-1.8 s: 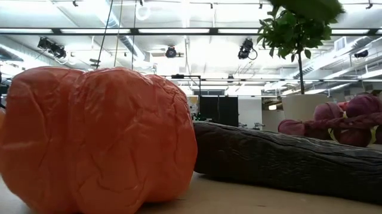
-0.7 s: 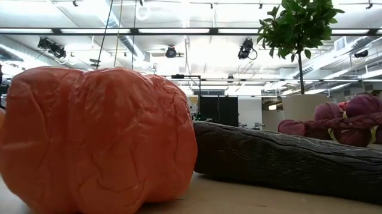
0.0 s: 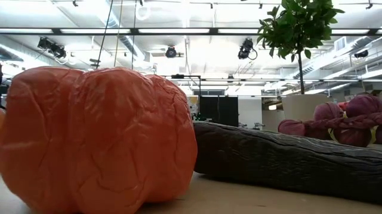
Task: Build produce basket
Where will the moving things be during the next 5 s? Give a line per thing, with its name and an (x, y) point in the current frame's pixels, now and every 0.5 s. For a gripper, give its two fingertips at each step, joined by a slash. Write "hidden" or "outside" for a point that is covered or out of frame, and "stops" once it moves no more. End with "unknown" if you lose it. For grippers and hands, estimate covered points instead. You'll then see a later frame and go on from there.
small light green cucumber: hidden hidden (128, 41) (118, 50) hidden hidden hidden hidden hidden hidden hidden
robot's left gripper: outside outside (154, 33)/(159, 29) (131, 53)/(134, 53) (110, 81)/(118, 79) (138, 54)/(151, 37) (195, 43)/(220, 15) (201, 86)/(234, 64) (207, 105)/(236, 88) (228, 97)/(247, 77) (223, 102)/(199, 103)
robot's right gripper: outside outside outside/(218, 10) outside/(217, 7) outside/(218, 9) (244, 8)/(254, 36) (315, 22)/(314, 42) (342, 27)/(339, 50) (338, 26)/(334, 48) (359, 24)/(354, 48) outside/(363, 14)

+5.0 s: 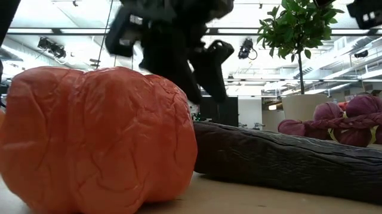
dark green cucumber with stem: hidden hidden hidden (204, 108) (167, 86) (133, 72) hidden hidden hidden hidden hidden
robot's left gripper: (223, 102)/(199, 103) (234, 130)/(202, 138) (227, 145)/(203, 151) (190, 122)/(188, 121) (153, 68)/(153, 67) (122, 66)/(123, 66) (109, 67)/(118, 66) (125, 50)/(131, 39) (158, 22)/(163, 2) outside outside
robot's right gripper: outside/(363, 14) outside outside outside outside/(338, 8) outside/(309, 13) outside/(311, 13) outside/(321, 27) outside outside outside

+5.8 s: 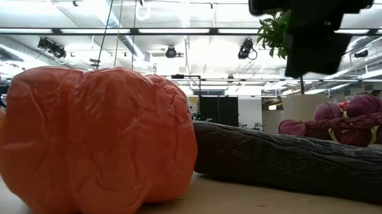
long dark eggplant: (297, 161) (297, 161) (297, 161) (291, 156) (281, 144) (269, 103) (256, 46) (249, 14) hidden hidden hidden
red-orange pumpkin: (98, 140) (98, 140) (98, 140) (98, 140) (95, 140) (90, 140) stops
robot's right gripper: (293, 39)/(291, 79) (294, 77)/(293, 117) (280, 102)/(267, 136) (273, 136)/(246, 145) (288, 179)/(262, 168) (270, 121)/(264, 123) (253, 38)/(253, 48) (230, 10)/(233, 19) outside outside outside

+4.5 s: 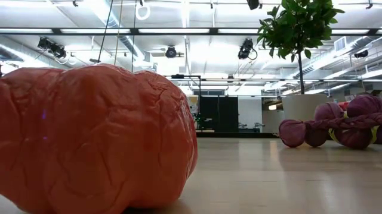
robot's left gripper: outside outside outside (177, 26)/(186, 20) (112, 52)/(120, 51) (104, 56)/(121, 53) (112, 41)/(129, 24) (49, 60)/(62, 51) outside outside outside
robot's right gripper: outside outside outside outside/(220, 21) (213, 2)/(221, 23) (212, 3)/(220, 24) (227, 12)/(234, 35) (237, 22)/(244, 45) (243, 24)/(250, 48) (242, 24)/(250, 48) (240, 22)/(248, 46)

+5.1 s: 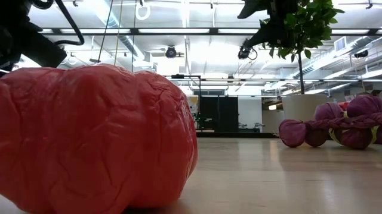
robot's left gripper: outside outside (3, 103)/(2, 100) (96, 43)/(106, 37) (96, 58)/(109, 56) (104, 54)/(118, 39) (152, 20)/outside outside outside outside outside
robot's right gripper: (240, 21)/(248, 46) (239, 21)/(247, 46) (239, 21)/(247, 46) (239, 21)/(247, 46) (238, 21)/(246, 45) (241, 18)/(249, 44) (286, 56)/(295, 73) outside outside outside outside

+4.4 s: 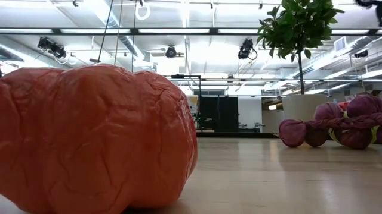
braid of purple onions: (349, 123) (343, 123) (337, 124) (333, 124) (323, 124) (316, 122) (251, 49) (202, 43) (166, 50) (147, 66) hidden
robot's left gripper: outside outside outside outside outside outside (173, 4)/outside outside outside outside outside
robot's right gripper: outside outside outside outside (380, 132)/outside (347, 116)/(361, 126) (256, 49)/(264, 61) (211, 42)/(217, 54) (171, 45)/(177, 55) (157, 69)/(163, 77) (156, 75)/(167, 89)

